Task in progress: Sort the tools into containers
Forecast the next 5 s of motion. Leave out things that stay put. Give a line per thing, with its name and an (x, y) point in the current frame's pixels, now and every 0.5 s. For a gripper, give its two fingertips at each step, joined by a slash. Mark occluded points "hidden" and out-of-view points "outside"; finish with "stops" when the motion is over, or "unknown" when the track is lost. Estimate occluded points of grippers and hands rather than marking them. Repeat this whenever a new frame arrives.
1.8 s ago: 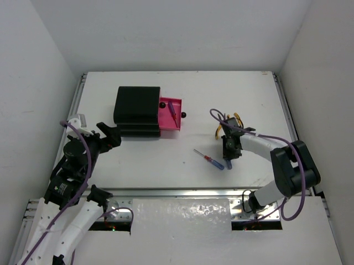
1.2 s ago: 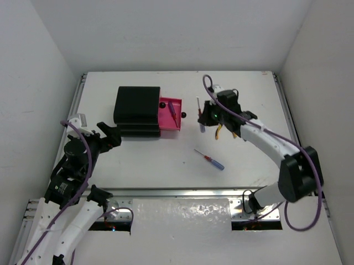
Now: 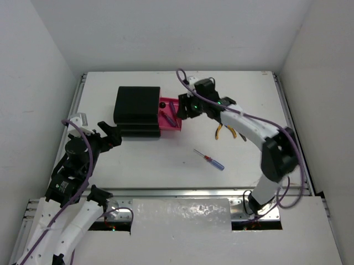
blue and red screwdriver: (211, 161) (211, 161) (212, 161) (193, 133) (171, 101) (171, 111) (168, 116) (168, 116) (164, 116) (161, 116) hidden
blue and red screwdriver: (174, 113) (174, 113) (174, 113) (174, 113) (175, 113) (175, 113) (176, 113) (176, 113) (170, 112) (166, 111) hidden
pink drawer with black knob: (168, 114) (168, 114) (168, 114) (168, 114) (169, 114) (169, 114) (170, 114) (170, 114) (164, 113) (159, 112) (152, 112)
right gripper: (178, 116)/(185, 118) (204, 152)/(210, 149) (208, 160)/(213, 157) (191, 134)/(196, 134) (169, 102)/(174, 102) (169, 107)/(177, 108) (188, 108)/(195, 110) (193, 123)/(201, 124) (183, 119)/(191, 121) (175, 119)/(183, 120) (166, 119)/(172, 120)

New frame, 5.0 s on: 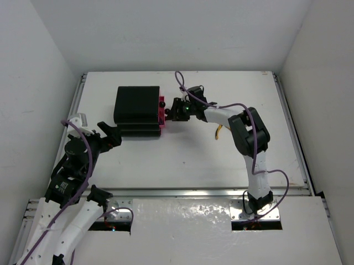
pink drawer with black knob: (148, 118) (148, 118) (148, 118) (148, 118) (148, 118) (148, 118) (159, 119) (167, 120) stops
right gripper: (165, 119)/(172, 120) (162, 121)/(168, 123) (167, 125)/(173, 127) (165, 118)/(172, 122) (163, 118)/(168, 122) (162, 118)/(164, 121) (173, 118)/(174, 121) (182, 118)/(183, 122) (184, 119)/(186, 123) (192, 115)/(200, 118) (212, 122)/(223, 122)

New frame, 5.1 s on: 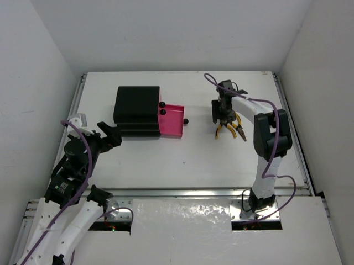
yellow-handled pliers: (224, 128) (224, 128) (221, 130) (208, 133) (193, 117) (181, 110) (175, 115) (173, 119) (173, 120) stops
right gripper: (215, 123)/(225, 123) (217, 123)/(223, 124) (217, 126)/(222, 125) (203, 128)/(208, 127) (189, 113)/(194, 114) (177, 105)/(182, 107) (171, 111)/(176, 113) (168, 115)/(176, 116) (172, 109)/(179, 111) (175, 114)/(179, 115) (169, 114)/(173, 115)

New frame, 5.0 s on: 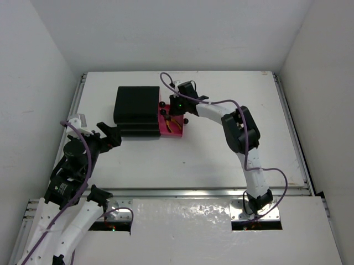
yellow-handled pliers: hidden hidden (237, 126) (237, 126) (234, 124) (221, 128) (196, 113) (173, 109) (173, 114) (176, 119) (176, 120)
right gripper: (169, 114)/(173, 115) (177, 116)/(181, 116) (213, 105)/(225, 105) (229, 125)/(244, 125) (233, 128)/(238, 128) (219, 132)/(224, 132) (193, 118)/(198, 120) (172, 113)/(176, 115) (171, 119)/(176, 120) (174, 125)/(181, 126) (176, 122)/(184, 123)

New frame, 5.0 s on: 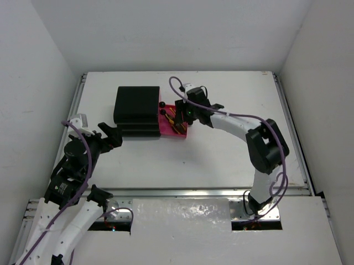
pink drawer with black knob: (174, 121) (174, 121) (173, 120) (168, 121) (163, 120) (157, 120) (151, 119) (147, 119) stops
yellow-handled pliers: (173, 123) (173, 123) (173, 123) (167, 122) (163, 122) (157, 121) hidden hidden hidden hidden hidden
yellow-handled pliers: (176, 120) (176, 120) (176, 119) (171, 120) (166, 119) (160, 118) hidden hidden hidden hidden hidden
left gripper: (121, 129)/(122, 143) (121, 129)/(122, 143) (121, 129)/(122, 143) (121, 128)/(122, 143) (122, 128)/(123, 142) (122, 128)/(123, 142) (122, 128)/(123, 142) (122, 128)/(123, 143) (121, 128)/(122, 143) (114, 127)/(116, 142) (109, 127)/(112, 143)
right gripper: (176, 122)/(184, 123) (193, 121)/(200, 121) (188, 126)/(194, 127) (184, 126)/(191, 128) (180, 125)/(185, 127) (172, 123)/(177, 125) (165, 124)/(170, 126) (165, 129)/(171, 131) (171, 132)/(178, 136) (203, 135)/(209, 144) (237, 153)/(241, 166)

